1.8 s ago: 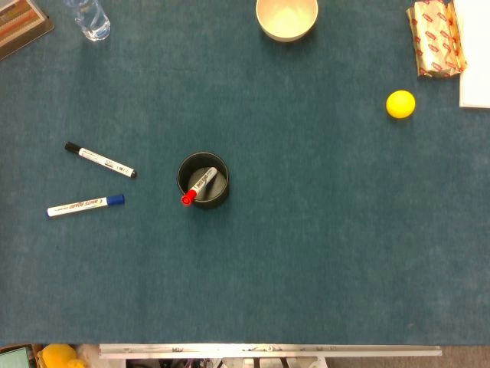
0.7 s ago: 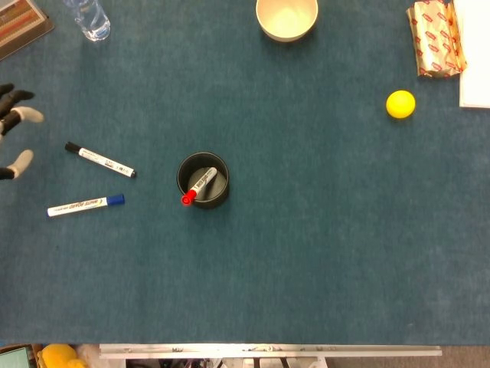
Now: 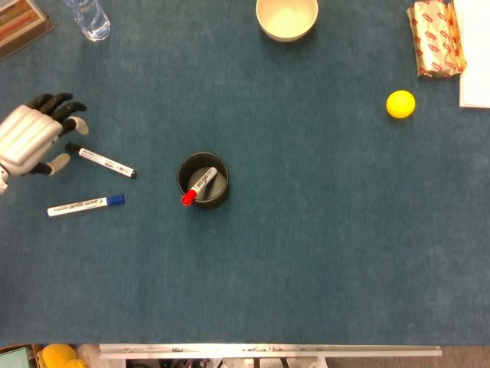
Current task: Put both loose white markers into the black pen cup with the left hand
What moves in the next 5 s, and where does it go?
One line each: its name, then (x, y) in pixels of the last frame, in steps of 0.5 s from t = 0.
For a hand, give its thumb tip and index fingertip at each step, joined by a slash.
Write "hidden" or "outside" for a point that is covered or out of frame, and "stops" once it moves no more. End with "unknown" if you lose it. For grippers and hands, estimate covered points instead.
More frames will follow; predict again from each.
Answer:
white marker with black cap: (101, 160) (101, 160) (101, 160) (101, 160) (100, 161) (100, 163) (99, 162) (94, 154) (105, 155) (135, 159) (178, 160)
five-fingered robot hand: (67, 156)/(86, 132) (86, 165)/(104, 144) (95, 170)/(111, 153) (100, 172)/(114, 157) (105, 173)/(117, 161) (109, 173)/(118, 163) (109, 172)/(117, 163) (105, 164)/(111, 153) (112, 162)/(118, 150) (139, 164)/(145, 150) (181, 163)/(188, 150)

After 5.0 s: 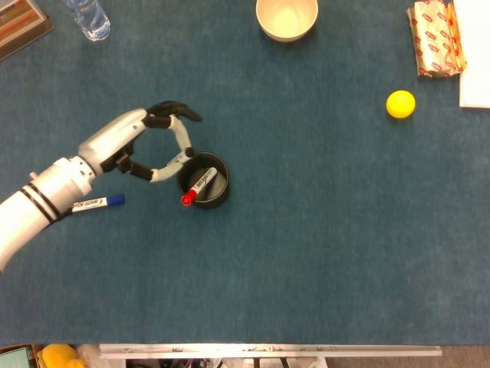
white marker with black cap: (178, 160) (203, 165) (205, 169) stops
five-fingered robot hand: (181, 163)/(188, 150) (206, 166)/(212, 153) (182, 164)/(193, 142) (142, 159)/(155, 137) (80, 172)/(89, 153) (68, 194)/(77, 177) (91, 208)/(100, 191) (102, 211)/(110, 195) (104, 210)/(112, 195) stops

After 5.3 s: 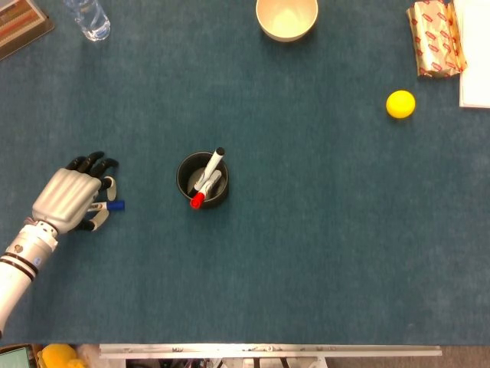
white marker with blue cap: (85, 208) (86, 204) (87, 197) (91, 174) (123, 165) (169, 169) (203, 171) (209, 171) (203, 173) (208, 175) (208, 175)
five-fingered robot hand: (106, 210)/(111, 199) (106, 209)/(111, 199) (103, 205)/(109, 195) (99, 179)/(103, 165) (124, 165)/(128, 149) (171, 169)/(175, 154) (206, 169)/(210, 154) (212, 167)/(217, 153) (179, 165)/(186, 140) (118, 159)/(129, 105) (14, 160)/(11, 112)

